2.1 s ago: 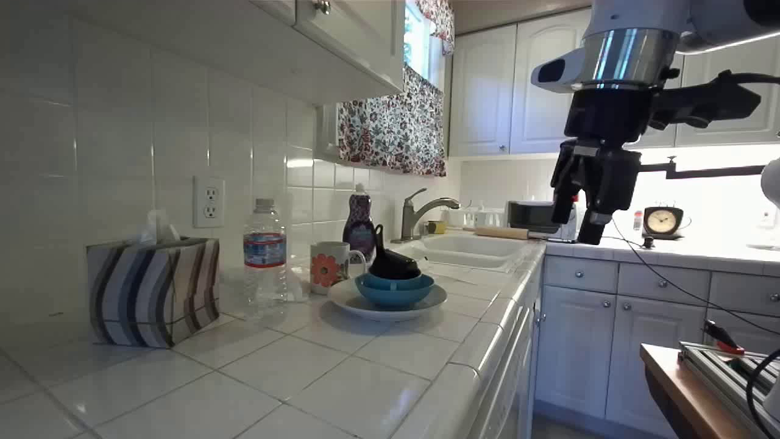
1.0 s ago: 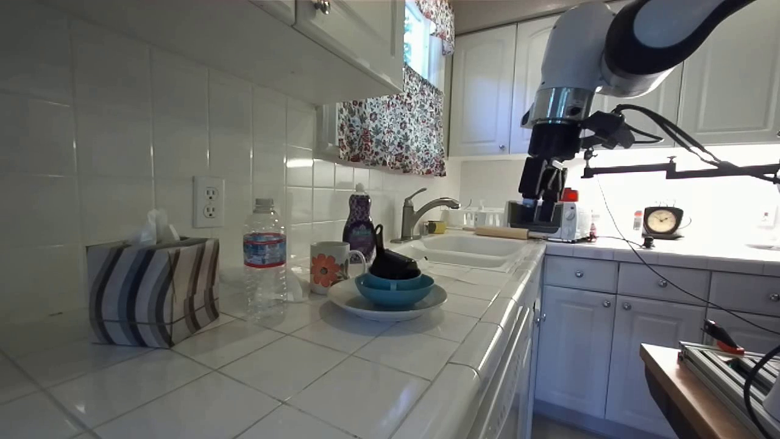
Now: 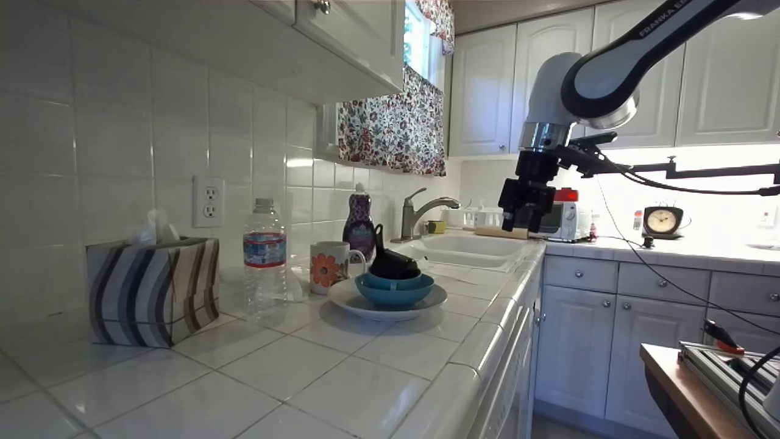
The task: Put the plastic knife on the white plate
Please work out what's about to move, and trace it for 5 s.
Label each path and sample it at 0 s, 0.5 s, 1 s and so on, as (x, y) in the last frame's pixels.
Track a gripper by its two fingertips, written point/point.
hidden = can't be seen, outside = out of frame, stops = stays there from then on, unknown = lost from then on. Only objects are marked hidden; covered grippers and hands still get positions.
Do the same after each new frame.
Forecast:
gripper: (531, 232)/(507, 232) (519, 236)/(496, 238) (502, 249)/(482, 252) (488, 258)/(468, 260) (481, 267)/(462, 270) (475, 273)/(455, 276) (474, 277)/(454, 280) (475, 279)/(455, 283) (475, 280)/(458, 283) (466, 281)/(460, 282) (464, 279)/(461, 279)

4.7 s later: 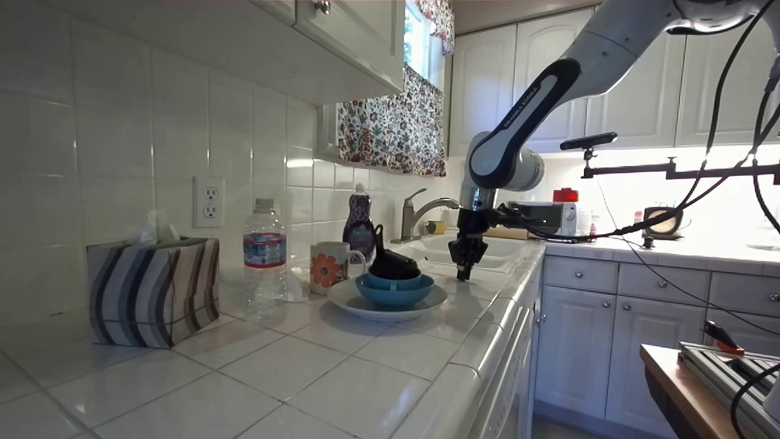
clear plastic knife: (463, 279) (461, 265) (457, 250) (446, 242) (439, 241) (437, 246) (427, 260) (420, 271) stops
gripper: (465, 279)/(461, 280) (463, 276)/(460, 276) (459, 251)/(456, 251) (444, 238)/(441, 237) (440, 240)/(437, 240) (438, 245)/(435, 245) (427, 262)/(425, 262) (419, 270)/(417, 271) stops

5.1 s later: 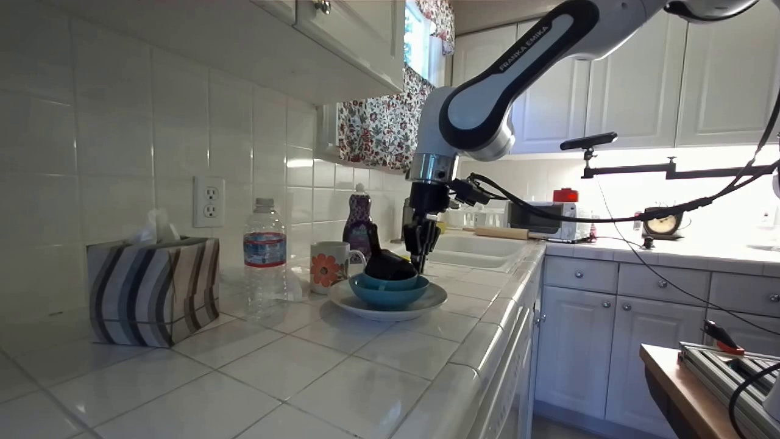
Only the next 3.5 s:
gripper: (417, 273)/(415, 274) (422, 274)/(420, 275) (425, 274)/(423, 275) (424, 275)/(422, 276) (423, 278)/(421, 279) (427, 276)/(417, 279) (450, 256)/(433, 266) (480, 242)/(463, 253)

